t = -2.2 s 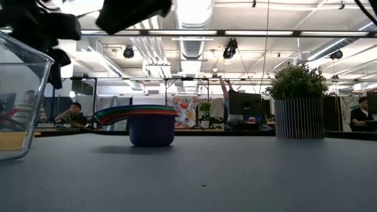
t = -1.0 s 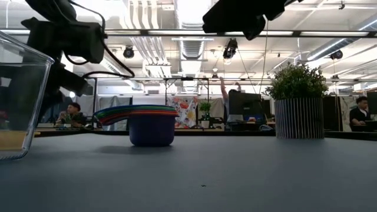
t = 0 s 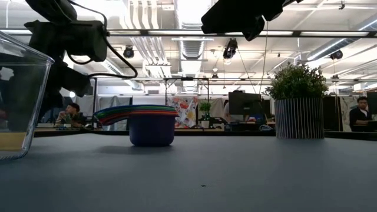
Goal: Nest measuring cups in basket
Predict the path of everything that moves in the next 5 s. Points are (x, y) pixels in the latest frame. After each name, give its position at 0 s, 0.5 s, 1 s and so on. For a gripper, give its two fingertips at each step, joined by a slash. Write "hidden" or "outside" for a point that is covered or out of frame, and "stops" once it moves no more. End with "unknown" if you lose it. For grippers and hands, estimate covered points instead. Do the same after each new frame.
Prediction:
yellow measuring cup: (11, 141) (11, 141) (9, 140) (59, 81) (100, 84) (141, 88) (148, 94) (145, 101) (143, 108) stops
robot's left gripper: (24, 134)/(14, 131) (26, 137)/(16, 135) (23, 141)/(22, 141) (71, 83)/(71, 83) (126, 58)/(126, 58) (153, 86)/(153, 86) (152, 101)/(152, 101) (147, 83)/(146, 77) (123, 85)/(117, 77) (124, 104)/(108, 98) (125, 126)/(111, 126)
robot's right gripper: (200, 25)/(201, 31) (200, 25)/(201, 31) (200, 26)/(201, 31) (200, 26)/(201, 31) outside outside outside outside outside outside outside

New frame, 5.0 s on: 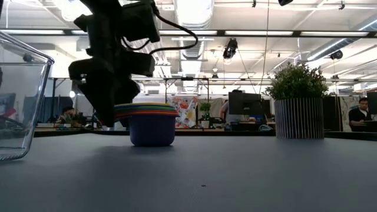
yellow measuring cup: (144, 108) (145, 108) (145, 108) (146, 108) (146, 108) (127, 81) (91, 45) (27, 11) hidden hidden hidden
stack of colorful measuring cups: (145, 123) (146, 123) (147, 123) (148, 123) (148, 123) (131, 96) (98, 61) (31, 29) (4, 19) hidden hidden
robot's left gripper: (125, 126)/(111, 126) (120, 129)/(115, 129) (122, 126)/(111, 126) (122, 120)/(113, 120) (120, 125)/(116, 125) (118, 113)/(113, 113) (72, 72)/(64, 68) outside outside outside outside
robot's right gripper: outside outside outside outside outside outside outside stops

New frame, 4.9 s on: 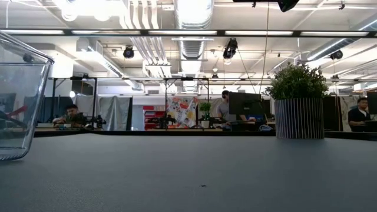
robot's left gripper: outside outside outside outside outside outside outside outside outside outside (62, 28)/(62, 28)
robot's right gripper: outside/(231, 0) outside/(231, 0) outside/(231, 0) outside/(231, 0) (231, 1)/(232, 6) outside outside outside (307, 23)/(306, 23) (306, 33)/(305, 33) (302, 50)/(302, 50)

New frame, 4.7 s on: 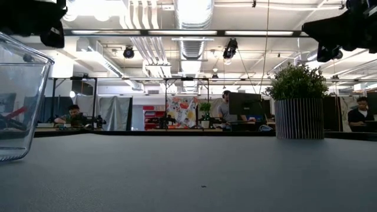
robot's left gripper: (66, 7)/(66, 7) (64, 29)/(64, 29) (79, 40)/(79, 40) stops
robot's right gripper: (302, 37)/(302, 37) (302, 54)/(302, 54) (303, 57)/(302, 57) stops

